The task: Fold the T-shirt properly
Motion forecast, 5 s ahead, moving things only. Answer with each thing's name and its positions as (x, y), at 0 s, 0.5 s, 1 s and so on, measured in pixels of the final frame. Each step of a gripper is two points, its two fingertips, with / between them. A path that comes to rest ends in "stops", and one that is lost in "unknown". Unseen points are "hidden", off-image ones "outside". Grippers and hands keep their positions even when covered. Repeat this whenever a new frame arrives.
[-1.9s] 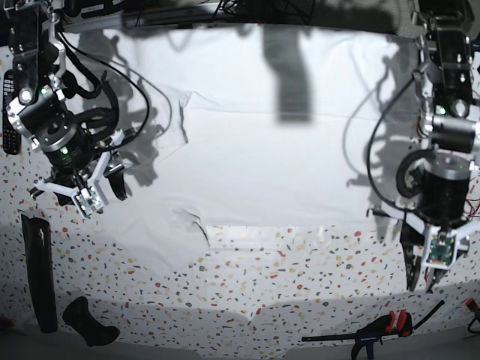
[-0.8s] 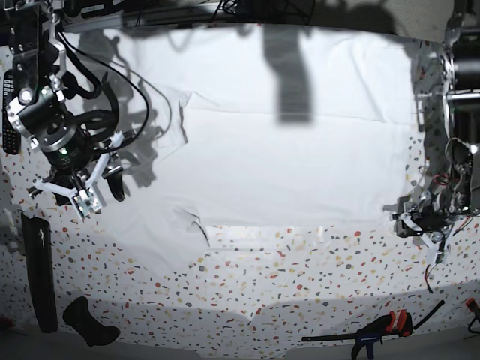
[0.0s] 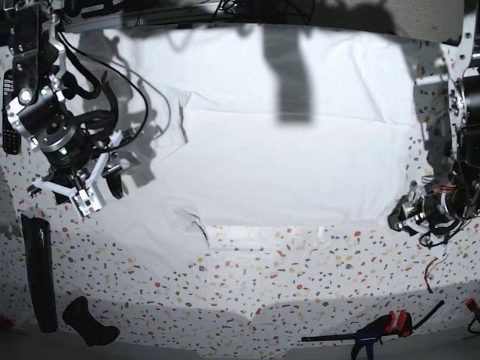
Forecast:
white T-shirt: (234, 135) (234, 135) (234, 135) (234, 135) (234, 136) (233, 139) (234, 143) (238, 147) (237, 142) (230, 118) (226, 111)
robot's left gripper: (395, 219)/(384, 222) (387, 217)/(377, 220) (383, 223)/(382, 224) (377, 223)/(376, 224) (374, 223)/(373, 224) (374, 223)/(373, 224) (377, 242)/(376, 242) (385, 235)/(384, 235) (408, 215)/(407, 215) (406, 168)/(404, 167) (411, 155)/(410, 155)
robot's right gripper: (126, 201)/(107, 214) (126, 201)/(107, 214) (107, 222)/(87, 228) (103, 238)/(88, 240) (103, 221)/(88, 222) (105, 213)/(103, 213) (107, 223)/(105, 223) (119, 230)/(118, 231) (114, 193)/(113, 194) (87, 159)/(86, 160) (72, 156)/(71, 157)

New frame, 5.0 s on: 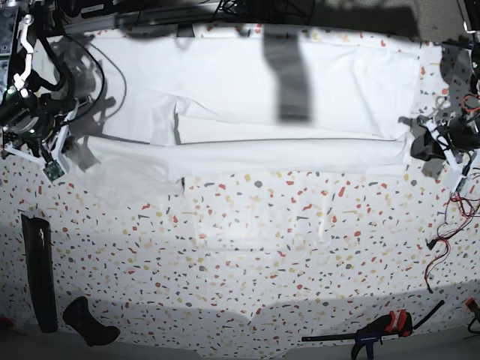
white T-shirt: (226, 111) (226, 104) (226, 101) stops
robot's left gripper: (411, 155)/(410, 155) (422, 167)/(420, 166) (418, 133)/(417, 133) (419, 133)/(418, 133) (406, 131)/(405, 131) (407, 130)/(406, 130) (433, 112)/(421, 107) (441, 122)/(428, 118) (443, 130)/(430, 126) stops
robot's right gripper: (72, 156)/(71, 157) (77, 128)/(75, 129) (77, 122)/(76, 123) (77, 115)/(76, 116) (79, 116)/(78, 117) (77, 112)/(76, 113) (88, 93)/(72, 105) (101, 181)/(82, 188) (98, 203)/(84, 202) (107, 184)/(94, 184) (122, 177)/(121, 177)

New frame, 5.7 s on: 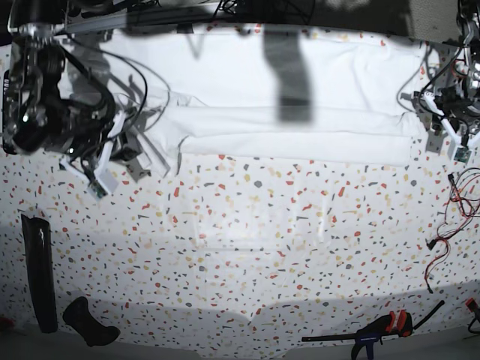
white T-shirt: (227, 98) (228, 96) (226, 92) stops
robot's left gripper: (443, 131)/(430, 127) (443, 131)/(430, 127) (443, 131)/(430, 127) (443, 136)/(430, 132) (440, 138)/(427, 134) (401, 109)/(389, 104) (407, 97)/(395, 93) (407, 93)/(395, 89) stops
robot's right gripper: (141, 164)/(141, 164) (150, 64)/(149, 65) (121, 16)/(120, 17) (90, 6)/(90, 7) (82, 16)/(81, 17) (82, 16)/(81, 17) (82, 16)/(81, 17) (100, 58)/(99, 59) (63, 110)/(62, 111) (67, 106)/(66, 106) (78, 130)/(78, 130)

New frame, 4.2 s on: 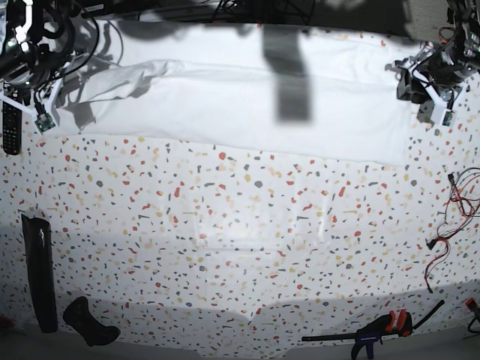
white T-shirt: (227, 89) (227, 89) (227, 89) (227, 89) (227, 89) (227, 89) (228, 118) (229, 145) (229, 158) stops
robot's left gripper: (407, 93)/(395, 89) (407, 93)/(395, 89) (407, 92)/(395, 88) (407, 92)/(395, 88) (404, 91)/(393, 87) (405, 92)/(393, 88) (403, 115)/(392, 113) (401, 148)/(391, 147) (403, 156)/(392, 155) (401, 159)/(391, 159) (420, 177)/(393, 173)
robot's right gripper: (59, 102)/(58, 103) (82, 123)/(81, 123) (82, 115)/(66, 122) (51, 164)/(32, 173) (109, 107)/(91, 117) (112, 107)/(96, 114) (130, 138)/(115, 145) (123, 162)/(108, 166) (119, 198)/(104, 201) (121, 215)/(105, 218) (99, 259)/(81, 265)

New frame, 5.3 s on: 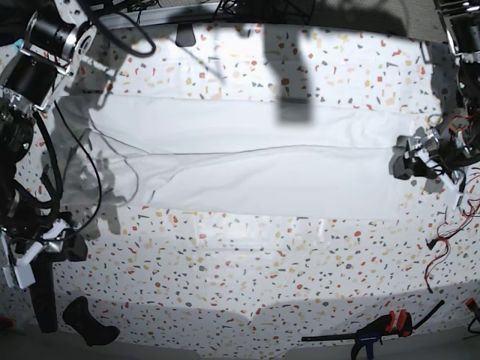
white T-shirt: (227, 158) (227, 158) (227, 158) (227, 158) (227, 157) (227, 156) (223, 158) (203, 160) (179, 158) (171, 155) (170, 155)
robot's left gripper: (417, 178)/(393, 176) (402, 180)/(382, 179) (405, 182)/(384, 180) (409, 171)/(387, 168) (384, 152)/(372, 154) (387, 162)/(380, 164) (382, 174)/(381, 174) (314, 191)/(313, 190) (209, 168)/(207, 167) (195, 160)/(193, 159) (158, 159)/(149, 149)
robot's right gripper: (82, 268)/(65, 272) (113, 200)/(93, 210) (145, 76)/(125, 91) (156, 44)/(137, 59) (160, 41)/(141, 57) (160, 41)/(141, 57) (160, 41)/(141, 57) (171, 73)/(152, 90) (179, 80)/(161, 99) stops

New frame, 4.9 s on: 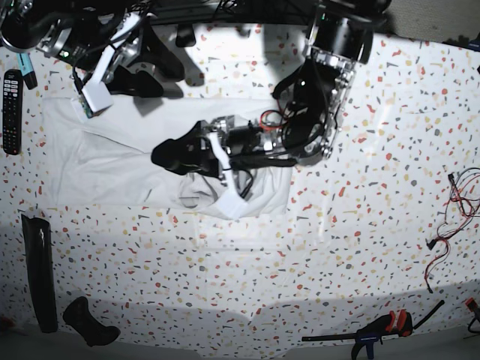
white T-shirt: (170, 155) (170, 155) (170, 155) (169, 155) (168, 155) (167, 155) (167, 155) (167, 155) (167, 155) (173, 157) (194, 169)
robot's left gripper: (166, 161)/(156, 153) (192, 212)/(181, 194) (305, 205)/(288, 198) (241, 175)/(224, 168) (186, 152)/(170, 139) (191, 200)/(176, 183) (216, 131)/(201, 117) (193, 155)/(179, 139) (208, 182)/(195, 169) (222, 170)/(210, 156) (260, 181)/(249, 168)
robot's right gripper: (179, 83)/(161, 102) (179, 83)/(161, 102) (179, 85)/(160, 104) (176, 98)/(157, 118) (176, 98)/(157, 118) (176, 97)/(157, 117) (176, 98)/(157, 117) (176, 98)/(157, 117) (102, 144)/(80, 156) (33, 153)/(17, 154) (54, 177)/(38, 176)

